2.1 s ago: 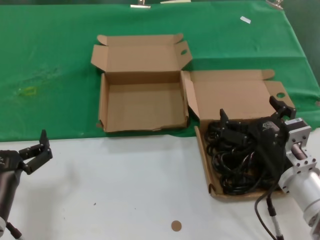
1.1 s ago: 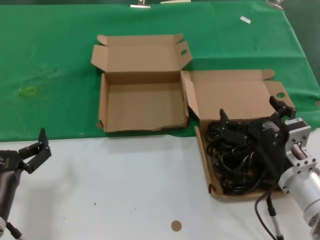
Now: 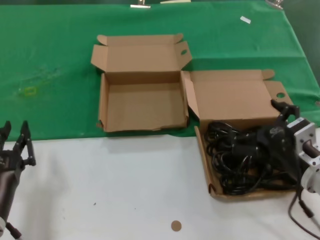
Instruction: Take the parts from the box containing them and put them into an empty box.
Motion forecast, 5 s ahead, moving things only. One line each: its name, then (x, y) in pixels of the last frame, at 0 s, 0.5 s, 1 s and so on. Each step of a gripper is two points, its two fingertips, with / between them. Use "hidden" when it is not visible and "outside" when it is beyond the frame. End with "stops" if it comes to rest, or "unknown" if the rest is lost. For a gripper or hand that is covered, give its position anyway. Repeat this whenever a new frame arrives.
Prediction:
bundled black power cord: (243, 152) (243, 152) (243, 152) (243, 152) (243, 152) (243, 152) (244, 151) (245, 148) (239, 137) (220, 114) (184, 96)
robot's left gripper: (8, 126)/(30, 125) (16, 124)/(22, 124) stops
robot's right gripper: (230, 129)/(272, 103) (236, 147)/(264, 105) (255, 155)/(266, 106) (271, 166)/(269, 116) (269, 167)/(264, 120) (263, 164)/(259, 124) (262, 160)/(259, 133) (262, 152)/(260, 142) (258, 139)/(257, 130) (237, 114)/(235, 105) (200, 95)/(198, 87)

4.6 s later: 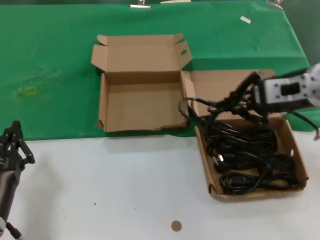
bundled black power cord: (214, 108) (177, 93) (152, 86) (148, 90) (144, 95) (142, 98) stops
robot's left gripper: (17, 124)/(21, 124) (17, 124)/(21, 124) (17, 124)/(21, 124) (17, 124)/(21, 124) (17, 124)/(21, 124) (15, 125)/(23, 124) (4, 127)/(33, 125) outside/(40, 128) outside/(45, 130) stops
robot's right gripper: (230, 109)/(228, 101) (192, 93)/(190, 85) (166, 86)/(165, 78) (160, 80)/(159, 70) (160, 84)/(158, 65) (149, 98)/(151, 62) (141, 106)/(156, 63) (150, 106)/(179, 68) (175, 106)/(214, 79) (213, 111)/(259, 96) (223, 113)/(271, 101)

